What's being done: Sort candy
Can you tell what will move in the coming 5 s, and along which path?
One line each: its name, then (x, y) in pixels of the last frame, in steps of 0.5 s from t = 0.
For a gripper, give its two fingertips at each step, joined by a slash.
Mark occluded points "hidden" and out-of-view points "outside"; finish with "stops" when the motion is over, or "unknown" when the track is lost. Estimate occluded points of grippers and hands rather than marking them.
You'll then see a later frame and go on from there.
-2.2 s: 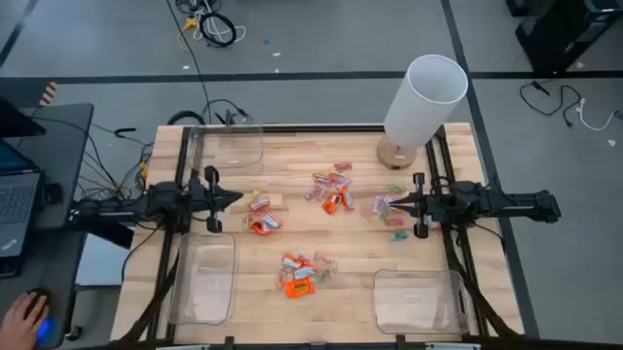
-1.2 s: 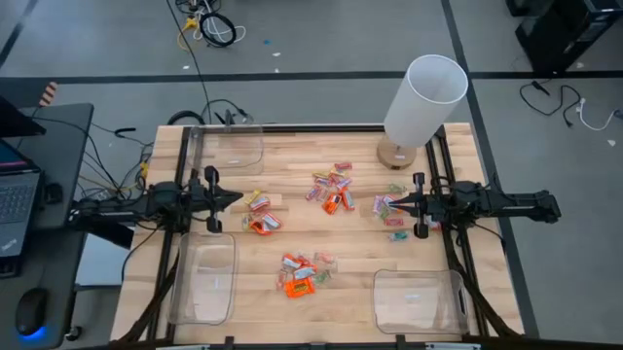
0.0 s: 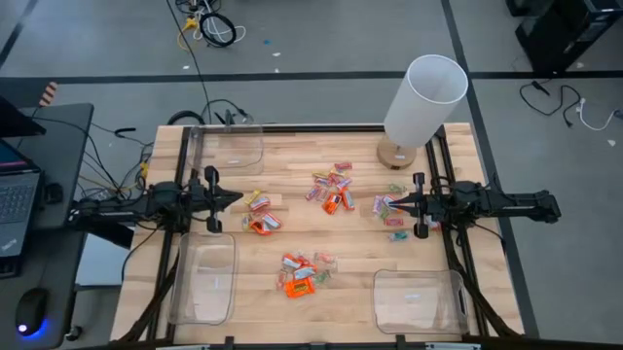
robot's left gripper: (243, 196)/(243, 196) (240, 192)/(240, 193) (237, 189)/(237, 190) (233, 190)/(233, 190) (237, 188)/(237, 189) (247, 186)/(247, 187) (250, 185)/(250, 185) stops
robot's right gripper: (388, 206)/(388, 205) (388, 206)/(388, 205) (391, 202)/(391, 201) (396, 197)/(395, 196) (412, 187)/(411, 186) (412, 186)/(412, 186) (401, 187)/(401, 186) (372, 186)/(372, 186) (348, 186)/(348, 185) (341, 181)/(341, 180) (338, 177)/(339, 177)

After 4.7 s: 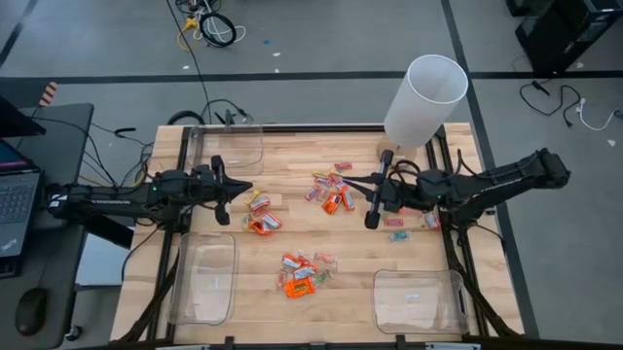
robot's right gripper: (343, 181)/(343, 180) (330, 179)/(330, 178) (311, 189)/(311, 188) (300, 195)/(300, 194) (298, 195)/(298, 195) (301, 193)/(302, 193) (304, 191)/(304, 190) (305, 191)/(305, 191) (305, 193)/(305, 192) stops

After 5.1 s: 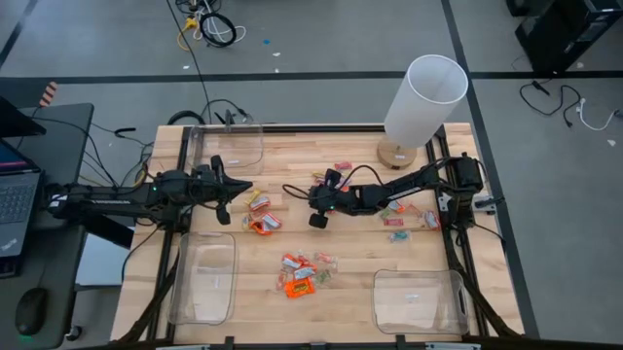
robot's left gripper: (252, 184)/(252, 184) (252, 184)/(252, 185) (252, 184)/(252, 184) (252, 184)/(252, 185) (252, 184)/(253, 185) (252, 184)/(253, 185) (252, 184)/(253, 185) (253, 183)/(253, 184) (262, 200)/(262, 201) (271, 204)/(271, 204) (274, 202)/(274, 206)
robot's right gripper: (308, 196)/(309, 192) (309, 196)/(310, 191) (309, 196)/(310, 191) (308, 195)/(311, 190) (308, 201)/(310, 196) (311, 199)/(313, 195) (311, 199)/(311, 199) (298, 197)/(298, 197) (285, 204)/(285, 204) stops

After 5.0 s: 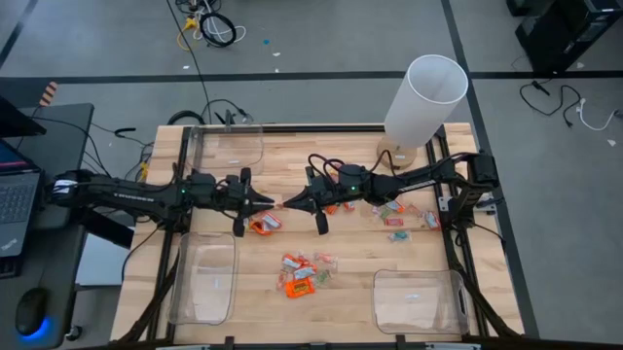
red-pink wrapped candy: (280, 205) (280, 202) (280, 201) (280, 198) (279, 197) (279, 197) (277, 191) (266, 173) (252, 156) (231, 146) hidden
robot's left gripper: (275, 202)/(274, 207) (277, 200)/(276, 207) (277, 199)/(277, 206) (277, 197)/(277, 204) (277, 198)/(277, 204) (277, 201)/(277, 201) (275, 197)/(275, 197) (265, 178)/(265, 178) (248, 161)/(248, 161) (227, 153)/(227, 153) (211, 154)/(211, 154)
robot's right gripper: (284, 205)/(284, 205) (284, 202)/(284, 202) (284, 201)/(284, 201) (283, 197)/(283, 197) (283, 197)/(283, 197) (283, 196)/(283, 195) (286, 192)/(285, 186) (297, 192)/(297, 185) (300, 194)/(300, 187) stops

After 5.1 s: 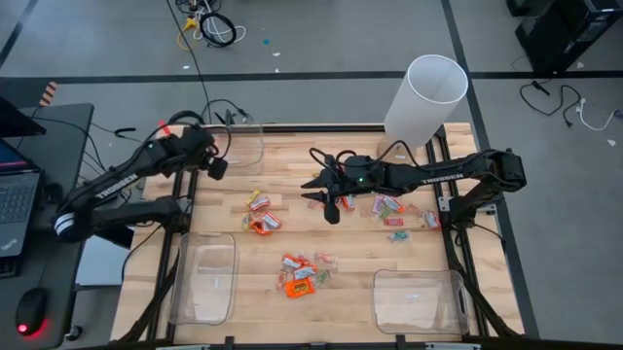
robot's left gripper: (208, 156)/(208, 156) (202, 157)/(202, 157) (200, 158)/(200, 158) (200, 159)/(200, 159) (201, 160)/(201, 160) (201, 160)/(201, 160) (200, 160)/(201, 160) (200, 160)/(202, 160) (202, 158)/(204, 159) (221, 140)/(223, 141) (252, 148)/(253, 150)
robot's right gripper: (302, 196)/(302, 189) (302, 196)/(302, 189) (302, 196)/(302, 189) (302, 196)/(302, 189) (302, 196)/(302, 189) (302, 196)/(302, 189) (302, 196)/(302, 189) (302, 196)/(302, 189) (302, 196)/(302, 189) (303, 193)/(304, 186) (313, 186)/(315, 180)

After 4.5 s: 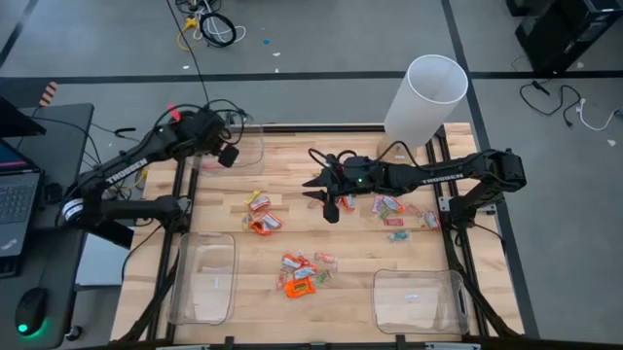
robot's left gripper: (221, 140)/(223, 141) (252, 148)/(253, 150) (275, 174)/(276, 176) (276, 182)/(276, 185) (273, 183)/(273, 185) stops
robot's right gripper: (303, 193)/(304, 186) (313, 186)/(315, 180) (322, 189)/(324, 183) (322, 187)/(324, 181) (322, 188)/(325, 182) (324, 190)/(326, 185) (324, 189)/(326, 183) stops

